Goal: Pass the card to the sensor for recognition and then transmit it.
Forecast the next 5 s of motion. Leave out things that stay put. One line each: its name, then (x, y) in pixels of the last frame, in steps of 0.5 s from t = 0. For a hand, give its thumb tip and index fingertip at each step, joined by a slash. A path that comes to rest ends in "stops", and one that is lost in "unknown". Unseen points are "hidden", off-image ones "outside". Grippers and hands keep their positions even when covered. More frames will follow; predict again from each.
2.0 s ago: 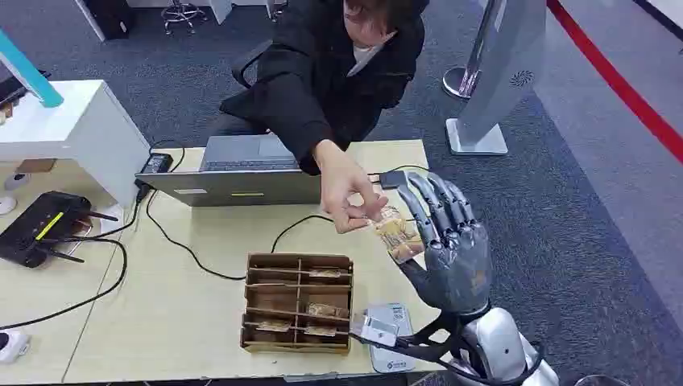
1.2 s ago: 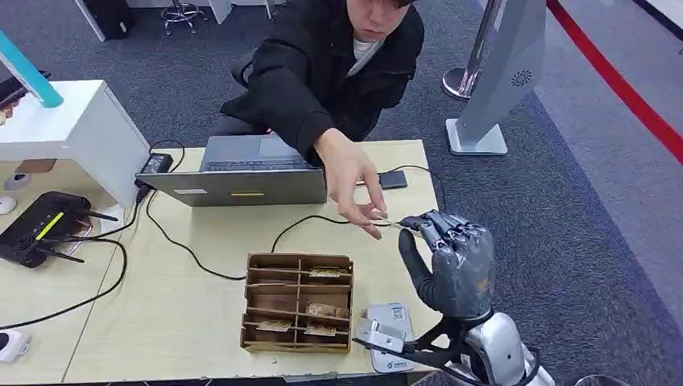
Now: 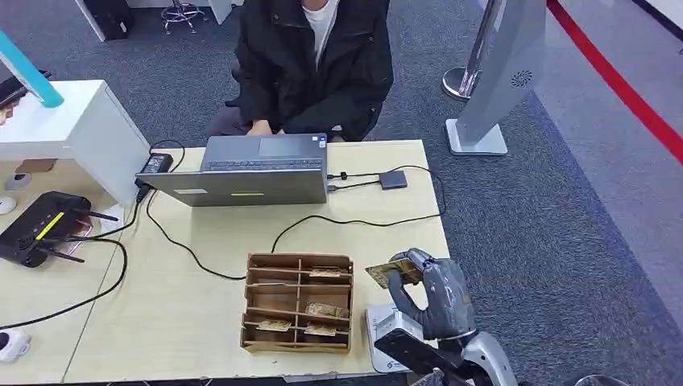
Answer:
gold and pink printed card: (393, 273) (395, 286) (399, 300) (404, 309) (404, 312) (402, 313) (400, 312) (401, 312) (401, 311) (414, 293) (427, 261)
grey robot hand: (393, 275)/(392, 260) (396, 286)/(394, 273) (399, 301)/(399, 286) (404, 310)/(401, 296) (405, 314)/(400, 301) (403, 314)/(398, 302) (401, 314)/(396, 301) (402, 314)/(397, 301) (401, 314)/(397, 301) (410, 293)/(409, 280) (424, 262)/(425, 250)
human hand on the left: (269, 134)/(259, 140) (274, 133)/(267, 140) (263, 134)/(254, 141) (264, 134)/(256, 141) (262, 134)/(253, 141) (257, 134)/(249, 141) (255, 135)/(247, 142) (260, 135)/(253, 142) (270, 135)/(263, 141) (274, 134)/(266, 141) (284, 133)/(277, 141)

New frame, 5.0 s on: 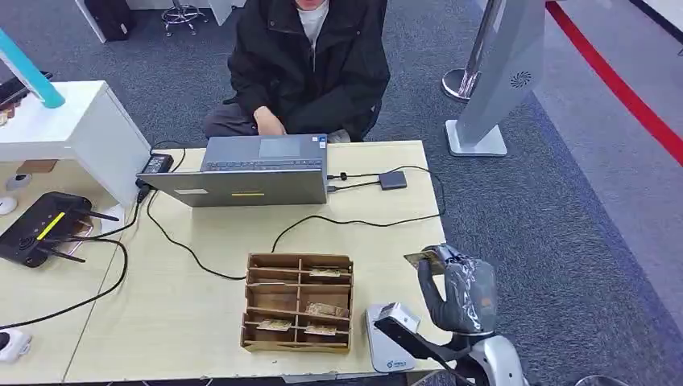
gold and pink printed card: (427, 261) (430, 255) (427, 231) (409, 195) (400, 189) (356, 186) (315, 89) (258, 115) (242, 131) (243, 133) (251, 132)
grey robot hand: (424, 262)/(425, 250) (429, 257)/(429, 244) (427, 236)/(426, 223) (412, 199)/(411, 187) (397, 193)/(398, 179) (357, 220)/(365, 168) (326, 256)/(357, 168) (320, 287)/(343, 190) (310, 301)/(329, 211) (319, 298)/(317, 225) (326, 300)/(310, 234)
human hand on the left: (284, 133)/(277, 141) (306, 93)/(298, 102) (332, 125)/(336, 132) (390, 166)/(378, 205) (390, 182)/(388, 197) (345, 175)/(353, 189) (305, 85)/(322, 101) (253, 113)/(262, 122) (243, 127)/(247, 132) (244, 129)/(249, 132) (255, 126)/(257, 133)

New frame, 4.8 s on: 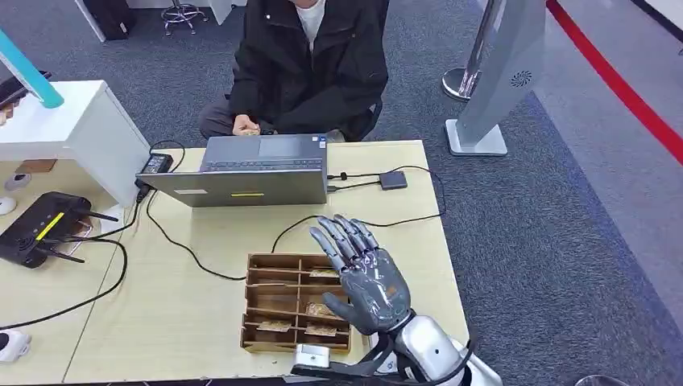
gold and pink printed card: (250, 133) (253, 129) (257, 128) (265, 124) (273, 121) (270, 126) (263, 127) (263, 127) (267, 122) (266, 124) (261, 129)
grey robot hand: (327, 296)/(313, 230) (326, 305)/(306, 240) (327, 308)/(306, 243) (328, 310)/(307, 246) (328, 307)/(307, 246) (327, 304)/(307, 246) (326, 299)/(307, 252) (326, 297)/(310, 257) (326, 296)/(312, 260) (327, 292)/(317, 267) (327, 287)/(323, 273)
human hand on the left: (257, 128)/(256, 134) (253, 124)/(258, 131) (260, 122)/(264, 129) (266, 120)/(269, 127) (270, 119)/(273, 127) (271, 122)/(274, 129) (262, 124)/(267, 130) stops

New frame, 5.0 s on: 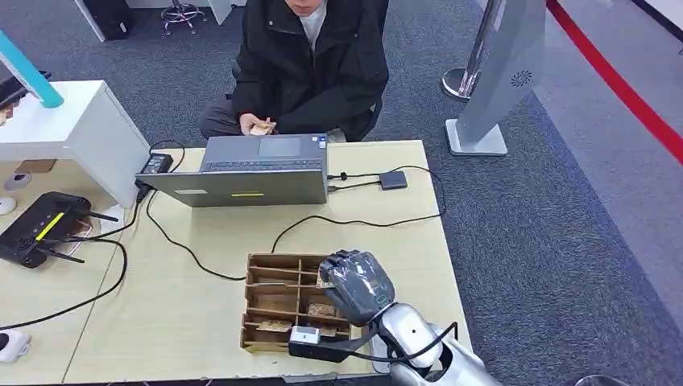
gold and pink printed card: (260, 130) (264, 117) (268, 104) (261, 90) (253, 96) (279, 140) (303, 161) (310, 173) (304, 177) (302, 172) (290, 141)
gold printed card: (332, 278) (331, 268) (330, 258) (332, 247) (338, 235) (339, 215) (336, 200) (329, 196) (324, 196) (316, 193) (300, 153)
grey robot hand: (328, 288)/(323, 274) (324, 280)/(322, 264) (321, 273)/(320, 255) (323, 265)/(323, 246) (330, 253)/(330, 236) (330, 231)/(330, 213) (326, 211)/(325, 196) (322, 207)/(320, 191) (317, 208)/(315, 191) (312, 214)/(307, 181) (300, 233)/(301, 156)
human hand on the left: (264, 124)/(270, 129) (264, 113)/(270, 119) (265, 102)/(270, 110) (259, 90)/(270, 99) (260, 97)/(271, 108) (287, 139)/(289, 157) (310, 149)/(331, 170) (325, 162)/(331, 178) (324, 176)/(316, 189) (318, 171)/(315, 182) (297, 135)/(301, 151)

